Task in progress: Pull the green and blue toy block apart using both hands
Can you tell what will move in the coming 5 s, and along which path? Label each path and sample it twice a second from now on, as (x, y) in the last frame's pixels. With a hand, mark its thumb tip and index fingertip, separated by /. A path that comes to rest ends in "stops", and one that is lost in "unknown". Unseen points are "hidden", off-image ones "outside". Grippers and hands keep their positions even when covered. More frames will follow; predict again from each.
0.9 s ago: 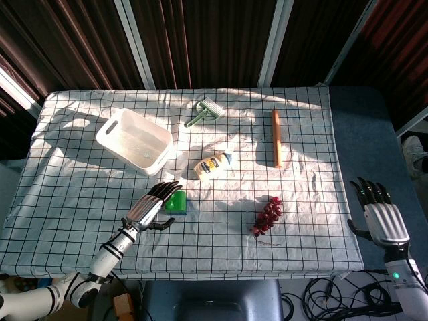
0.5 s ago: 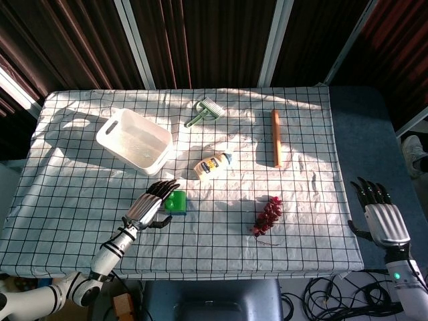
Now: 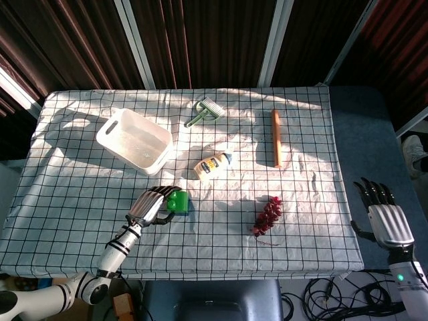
green toy block: (177, 201) (175, 191) (173, 200) (177, 201) (181, 200) (184, 201) (182, 200) (176, 195) (159, 187) (137, 190) (137, 206)
blue toy block: (179, 206) (179, 195) (185, 203) (189, 204) (193, 203) (196, 204) (195, 204) (198, 201) (215, 196) (248, 191) (252, 192)
left robot hand: (174, 213)/(181, 189) (172, 204)/(176, 179) (172, 215)/(173, 185) (176, 215)/(178, 185) (180, 215)/(181, 185) (183, 216)/(184, 186) (181, 215)/(182, 185) (176, 210)/(176, 180) (160, 203)/(159, 172) (137, 204)/(136, 177) (135, 218)/(137, 194)
right robot hand: (352, 221)/(354, 182) (353, 222)/(354, 183) (308, 215)/(306, 175) (241, 212)/(231, 171) (207, 221)/(197, 180) (196, 217)/(188, 179) (196, 216)/(192, 186) (198, 213)/(195, 185) (215, 208)/(209, 184) (247, 202)/(243, 177) (253, 203)/(248, 173)

